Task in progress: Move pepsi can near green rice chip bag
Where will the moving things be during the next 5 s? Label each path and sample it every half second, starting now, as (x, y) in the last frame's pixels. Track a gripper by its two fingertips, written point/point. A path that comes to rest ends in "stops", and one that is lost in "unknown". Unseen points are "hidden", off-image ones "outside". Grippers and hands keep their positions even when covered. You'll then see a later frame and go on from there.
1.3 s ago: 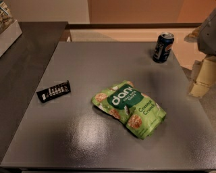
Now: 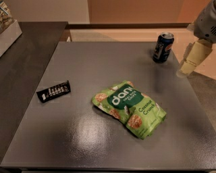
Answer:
blue pepsi can: (163, 48) (163, 48) (163, 48) (163, 48) (163, 48) (163, 48) (162, 48) (162, 48) (162, 49) (161, 56) (160, 63)
robot gripper: (180, 74)/(188, 28) (176, 66)/(186, 34) (173, 60)/(182, 39) (168, 55)/(177, 41) (161, 55)/(168, 41) (156, 56)/(164, 41) (155, 53)/(160, 44) (156, 51)/(160, 43) (155, 52)/(160, 43) (155, 60)/(160, 49) (154, 68)/(159, 55)

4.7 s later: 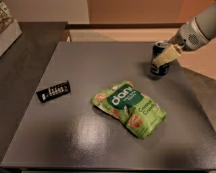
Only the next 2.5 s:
blue pepsi can: (161, 58) (159, 65) (158, 72) (157, 75) (155, 77) (155, 79)
robot gripper: (154, 63)/(159, 51) (154, 70)/(159, 57) (153, 78)/(158, 63) (152, 81)/(157, 64) (150, 83)/(157, 66) (150, 85)/(156, 67)

